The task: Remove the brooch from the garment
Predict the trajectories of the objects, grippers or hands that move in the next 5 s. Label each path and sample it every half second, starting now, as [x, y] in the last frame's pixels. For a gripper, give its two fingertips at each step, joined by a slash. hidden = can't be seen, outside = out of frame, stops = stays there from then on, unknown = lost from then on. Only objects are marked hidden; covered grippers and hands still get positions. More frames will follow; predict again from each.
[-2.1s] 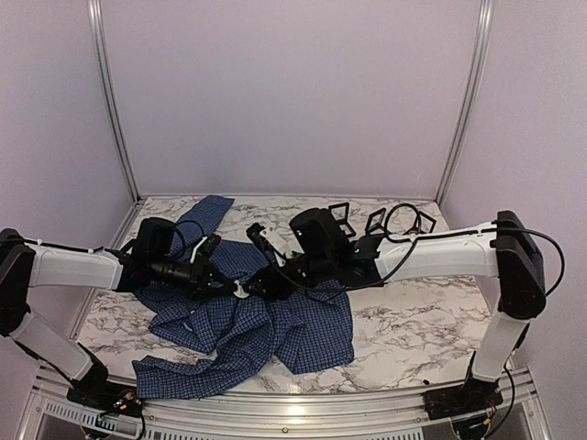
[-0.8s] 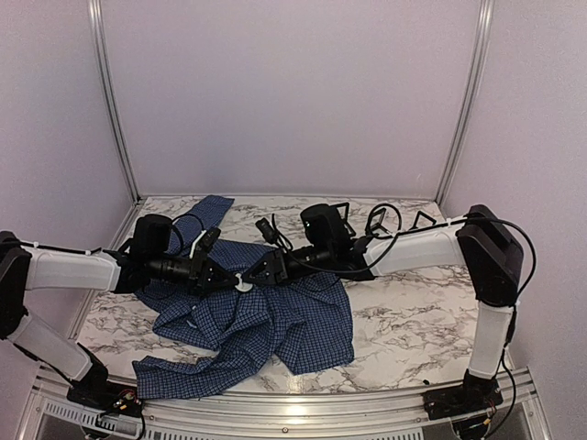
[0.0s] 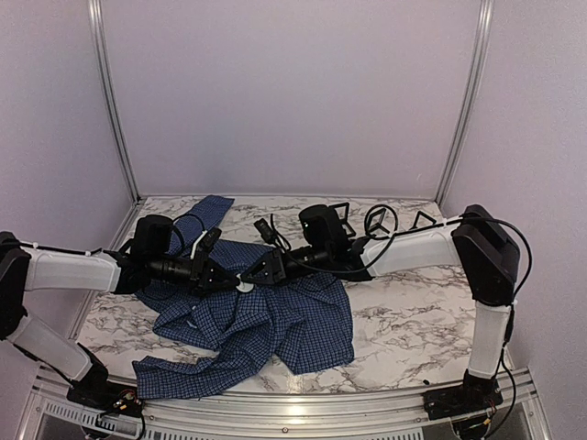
round brooch: [244, 283] [244, 283] [244, 282] [244, 280] [244, 280] [243, 283] [238, 289] [233, 290] [227, 284] [224, 270] [233, 265]
left gripper: [239, 280]/[238, 283] [239, 280]/[238, 283] [239, 279]/[238, 282] [239, 277]/[238, 280] [239, 276]/[238, 280] [238, 280]/[237, 284] [234, 286]/[232, 290] [230, 287]/[228, 291] [224, 281]/[223, 285] [221, 268]/[220, 271] [229, 263]/[228, 266]

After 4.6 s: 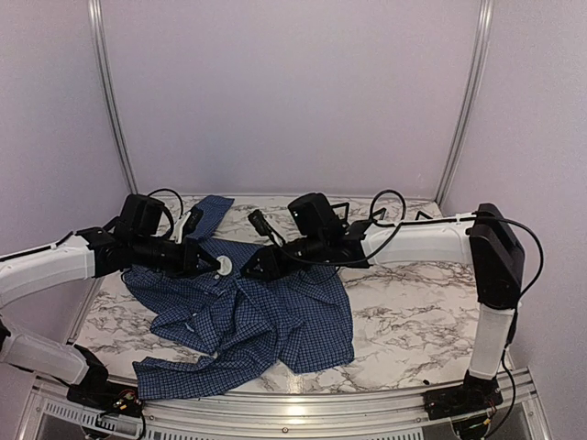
round brooch: [224, 266] [237, 265] [250, 264] [259, 263] [260, 265] stops
left gripper: [220, 264]/[219, 267] [233, 263]/[232, 266] [245, 262]/[244, 265] [254, 262]/[253, 264] [255, 263]/[254, 266] stops
right gripper: [240, 270]/[241, 274] [247, 264]/[248, 268] [253, 259]/[254, 262] [258, 257]/[259, 261] stops

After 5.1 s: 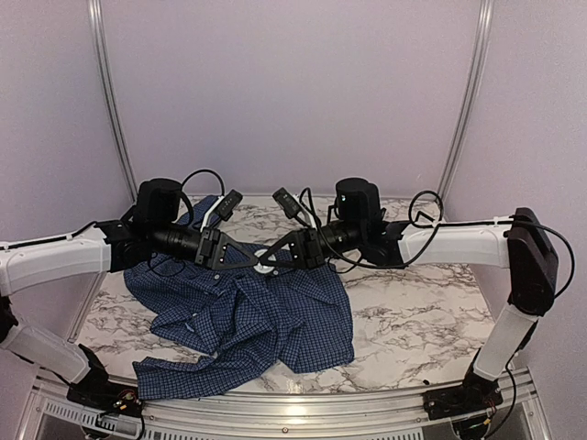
round brooch: [264, 261] [263, 261] [261, 262] [260, 263] [260, 263] [259, 258] [259, 255] [258, 251] [259, 250] [260, 249] [255, 229]
left gripper: [259, 260]/[258, 263] [257, 260]/[256, 263] [256, 260]/[255, 263] [255, 262]/[254, 265] [255, 262]/[254, 264] [254, 257]/[253, 260] [253, 253]/[252, 257] [251, 249]/[250, 253] [253, 249]/[252, 252] [255, 248]/[254, 251] [249, 229]/[250, 232]
right gripper: [259, 259]/[260, 262] [257, 259]/[258, 262] [256, 259]/[257, 262] [256, 261]/[257, 264] [256, 262]/[257, 264] [253, 255]/[254, 258] [251, 250]/[252, 253] [249, 245]/[250, 248] [256, 230]/[257, 233] [266, 208]/[266, 212] [268, 197]/[268, 201]

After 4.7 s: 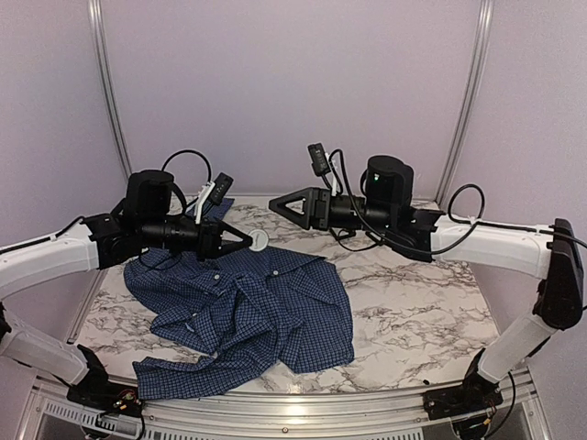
round brooch: [258, 240] [253, 223] [248, 205] [246, 199] [246, 201] [247, 203] [246, 203] hidden hidden [316, 227] [369, 230]
left gripper: [252, 239]/[252, 243] [247, 224]/[248, 226] [241, 208]/[244, 210] [239, 203]/[243, 204] [240, 205]/[243, 206] [241, 207]/[244, 207] [239, 206]/[244, 207] [199, 200]/[221, 186] [176, 203]/[212, 185] [181, 203]/[218, 200] [170, 186]/[207, 192]
right gripper: [269, 203]/[269, 207] [267, 193]/[267, 197] [266, 183]/[266, 187] [262, 183]/[262, 187] [258, 190]/[258, 194] [253, 198]/[254, 202] [250, 203]/[250, 206] [251, 204]/[251, 207] [272, 215]/[272, 218] [320, 226]/[321, 230] [372, 229]/[373, 232]

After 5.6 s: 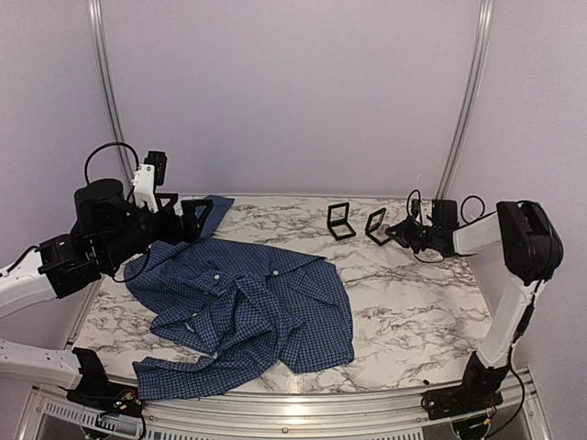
left gripper: [178, 194]/[212, 201] [185, 198]/[219, 205] [185, 195]/[219, 203] [187, 197]/[221, 204] [187, 194]/[221, 202] [187, 194]/[221, 202] [189, 196]/[223, 203] [193, 204]/[222, 210] [197, 215]/[221, 220] [200, 237]/[219, 243] [204, 259]/[218, 266]
right gripper: [386, 230]/[386, 233] [383, 225]/[383, 227] [381, 225]/[381, 228] [382, 229]/[382, 232] [382, 228]/[382, 232] [382, 227]/[383, 233] [385, 225]/[389, 231] [373, 219]/[378, 227] [354, 217]/[360, 225] [301, 243]/[309, 253] [249, 269]/[259, 281]

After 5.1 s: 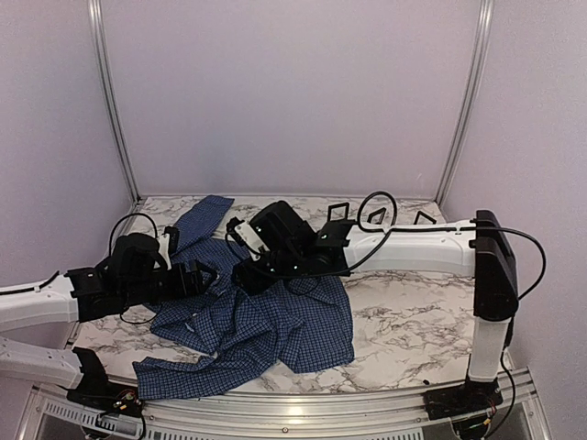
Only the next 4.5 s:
left gripper: [205, 266]/[217, 273] [208, 273]/[220, 281] [213, 280]/[223, 288] [217, 286]/[226, 295] [210, 299]/[215, 305] [200, 299]/[204, 308] [205, 302]/[210, 310] [213, 300]/[216, 307] [216, 302]/[219, 309] [219, 303]/[222, 311]
right gripper: [233, 277]/[244, 290] [238, 283]/[248, 296] [243, 290]/[254, 302] [249, 296]/[259, 308] [244, 301]/[257, 313] [239, 308]/[254, 321] stops

